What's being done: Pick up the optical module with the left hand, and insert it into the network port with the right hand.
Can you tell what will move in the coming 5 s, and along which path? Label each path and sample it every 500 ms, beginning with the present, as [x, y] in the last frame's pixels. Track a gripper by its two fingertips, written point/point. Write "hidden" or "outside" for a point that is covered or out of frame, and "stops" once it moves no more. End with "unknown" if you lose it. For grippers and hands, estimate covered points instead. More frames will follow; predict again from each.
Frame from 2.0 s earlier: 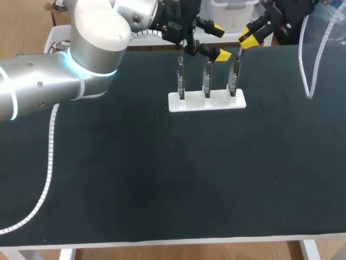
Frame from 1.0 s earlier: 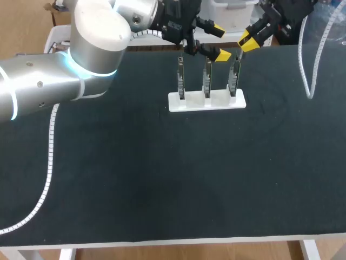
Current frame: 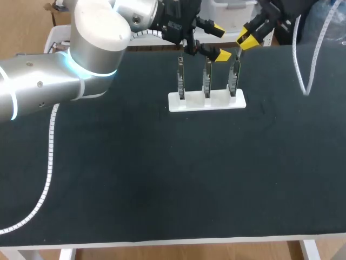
small silver optical module: [240, 50] [247, 48] [245, 53] [243, 53] [239, 53] [238, 53] [239, 52] [240, 48] [241, 44] [241, 49] [240, 51]
robot's right gripper: [241, 46]/[238, 43] [247, 44]/[244, 41] [245, 51]/[242, 48] [243, 49]/[241, 46] [240, 49]/[238, 46] [237, 49]/[235, 46] [237, 48]/[235, 45] [237, 46]/[235, 43] [241, 39]/[239, 36] [242, 44]/[240, 41] [240, 47]/[238, 44]

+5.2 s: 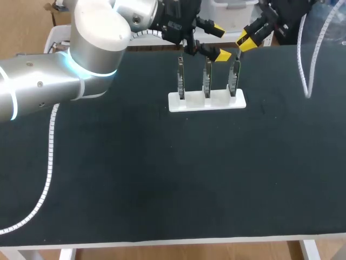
small silver optical module: [240, 52] [239, 52] [239, 52] [238, 52] [239, 51] [239, 51] [238, 52] [237, 53] [236, 54] [236, 56] [235, 59]
robot's right gripper: [240, 48]/[238, 45] [241, 49]/[238, 46] [241, 46]/[239, 43] [239, 48]/[237, 45] [239, 50]/[237, 47] [240, 46]/[238, 43] [238, 48]/[237, 44] [237, 47]/[235, 44] [237, 49]/[235, 46] [236, 52]/[234, 49] [234, 55]/[233, 52]

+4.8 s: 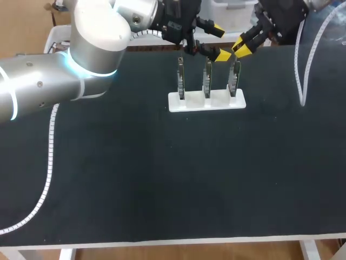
robot's right gripper: [236, 54]/[234, 51] [234, 56]/[231, 50] [238, 62]/[228, 44] [242, 54]/[231, 34] [239, 49]/[234, 39] [236, 44]/[236, 44] [237, 48]/[237, 48] [237, 51]/[237, 51] [236, 49]/[236, 49] [235, 51]/[235, 51] [235, 52]/[235, 52]

